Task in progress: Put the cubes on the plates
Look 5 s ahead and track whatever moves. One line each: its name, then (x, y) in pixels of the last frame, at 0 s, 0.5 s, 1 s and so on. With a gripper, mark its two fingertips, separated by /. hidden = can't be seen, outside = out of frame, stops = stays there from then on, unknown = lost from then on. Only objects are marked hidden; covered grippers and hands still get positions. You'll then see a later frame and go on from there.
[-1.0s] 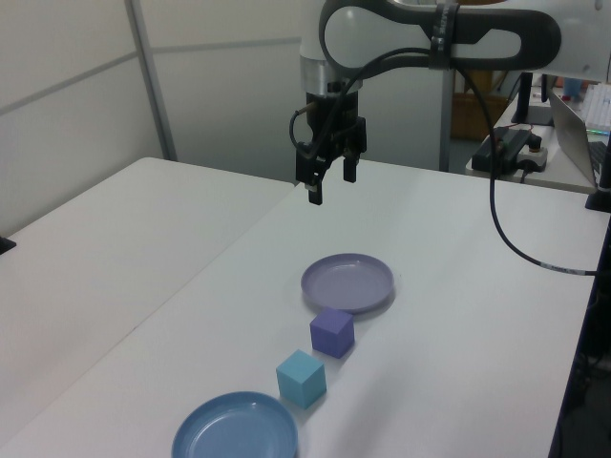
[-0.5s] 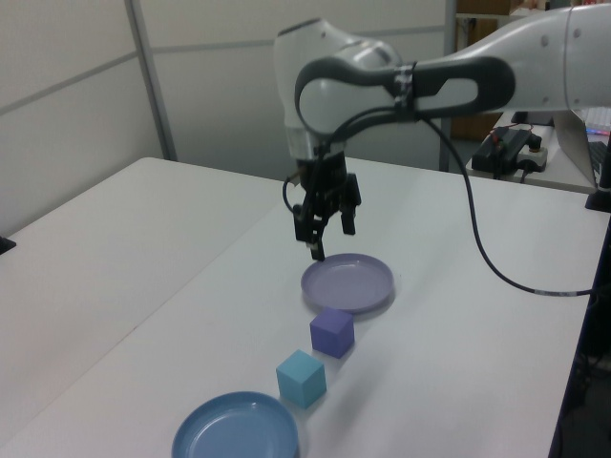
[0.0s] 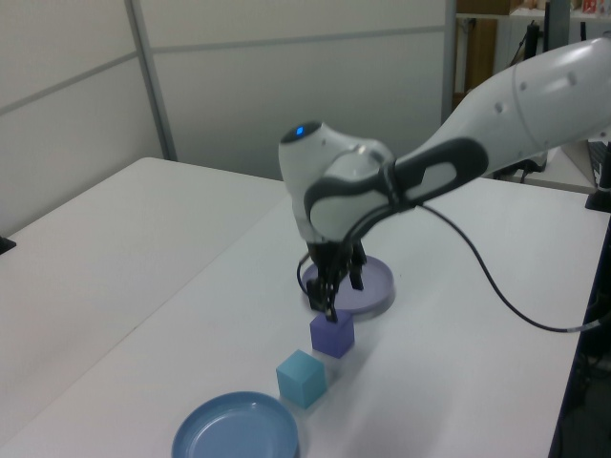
purple cube: (332, 332) (333, 324) (322, 314) (337, 276) (341, 281) (337, 280) (337, 280) (337, 280) (337, 280) hidden (337, 280)
light blue cube: (302, 379) (302, 379) (302, 379) (302, 379) (302, 379) (302, 379) (302, 379) (307, 374) (297, 356) (261, 387) (245, 417)
gripper: (358, 289)/(334, 319) (353, 316)/(332, 345) (337, 309)/(321, 330) (353, 274)/(335, 289) (360, 266)/(336, 283) (341, 264)/(308, 286) (323, 335)/(293, 368) (324, 349)/(297, 383) (313, 347)/(295, 369) (271, 368)/(250, 392) (256, 405)/(231, 436)

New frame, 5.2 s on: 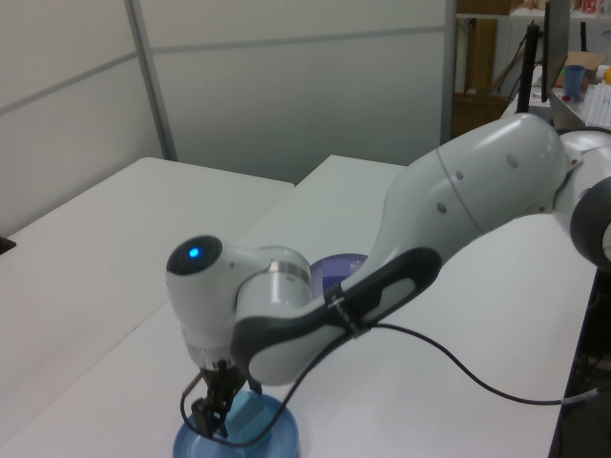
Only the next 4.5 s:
gripper: (255, 395)/(225, 433) (298, 299)/(260, 333) (359, 203)/(327, 225) (350, 209)/(319, 235) (353, 200)/(323, 225) (352, 197)/(322, 222) (352, 197)/(322, 222) (352, 199)/(322, 224) (351, 203)/(321, 229) (350, 204)/(320, 229)

